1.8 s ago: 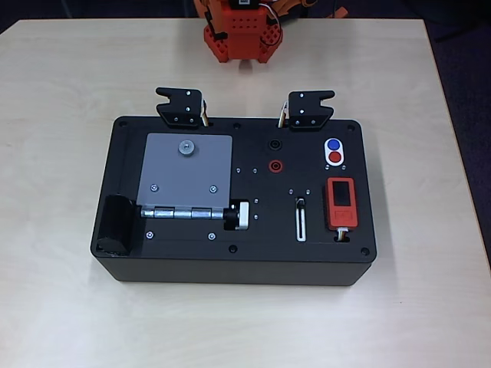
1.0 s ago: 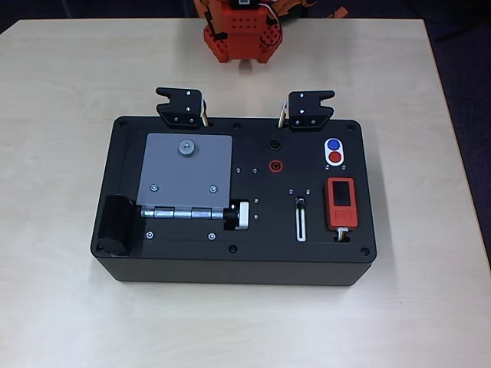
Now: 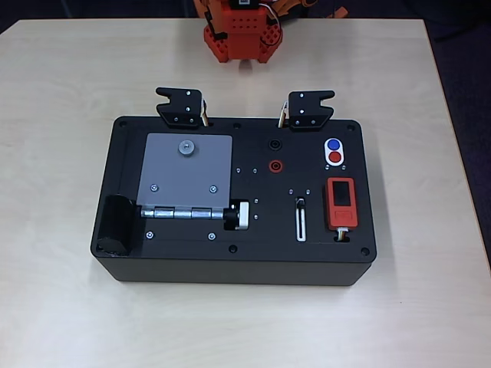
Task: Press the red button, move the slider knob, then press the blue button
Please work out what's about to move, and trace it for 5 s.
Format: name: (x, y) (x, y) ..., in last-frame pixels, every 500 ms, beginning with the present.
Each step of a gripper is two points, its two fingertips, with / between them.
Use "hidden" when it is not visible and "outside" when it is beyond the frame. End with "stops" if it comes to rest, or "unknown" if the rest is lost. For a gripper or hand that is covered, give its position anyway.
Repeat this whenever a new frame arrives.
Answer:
gripper: outside outside outside outside outside outside outside (480, 52)/(480, 52) (436, 110)/(435, 110) (410, 133)/(407, 134) (386, 151)/(383, 152)

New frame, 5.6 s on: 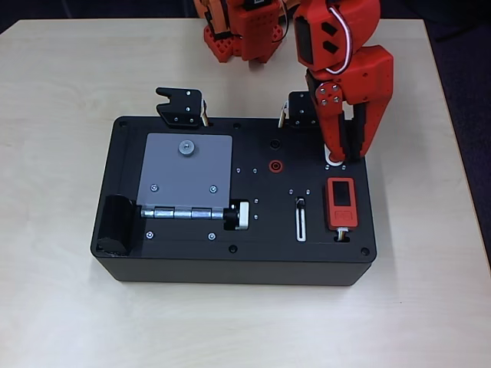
gripper: (357, 154)/(355, 155) (356, 146)/(354, 147) (353, 148)/(350, 148) (352, 154)/(349, 154) (353, 155)/(351, 155) (352, 155)/(350, 155) (352, 155)/(350, 156) (349, 149)/(346, 149) (334, 156)/(331, 157) (313, 174)/(312, 174) (309, 191)/(309, 191)

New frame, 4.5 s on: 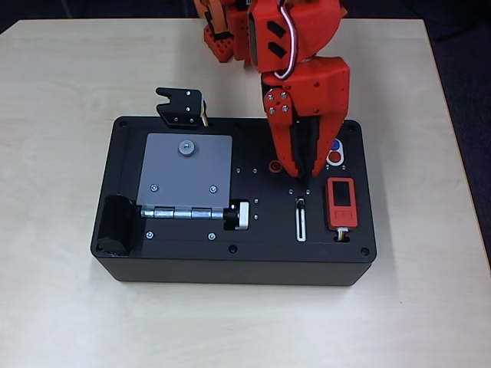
black slider knob: (301, 202) (301, 202) (301, 203) (301, 209) (301, 218) (301, 225) (302, 232) stops
gripper: (313, 174)/(312, 174) (309, 191)/(309, 191) (309, 195)/(309, 195) (306, 204)/(306, 204) (305, 214)/(305, 214) (303, 225)/(303, 225) (302, 233)/(302, 233) (313, 210)/(307, 210) (367, 178)/(364, 178) (407, 129)/(353, 131) (372, 122)/(298, 120)

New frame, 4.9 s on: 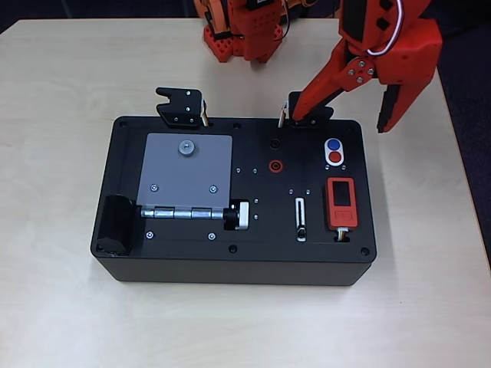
gripper: (379, 124)/(308, 122) (334, 119)/(260, 118) (334, 133)/(262, 132) (337, 135)/(265, 133) (336, 137)/(266, 136) (336, 139)/(267, 139) (336, 136)/(270, 139) (343, 150)/(342, 150) (354, 116)/(354, 117) (292, 97)/(292, 97) (261, 91)/(261, 91)

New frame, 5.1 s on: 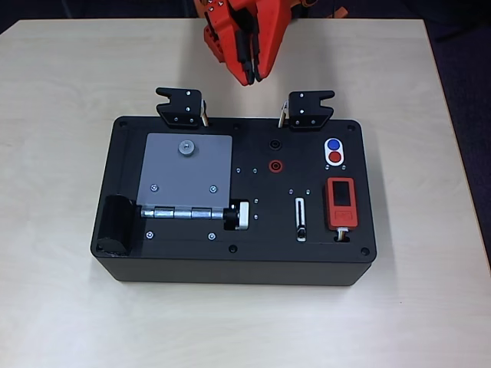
gripper: (258, 89)/(258, 90) outside outside outside stops

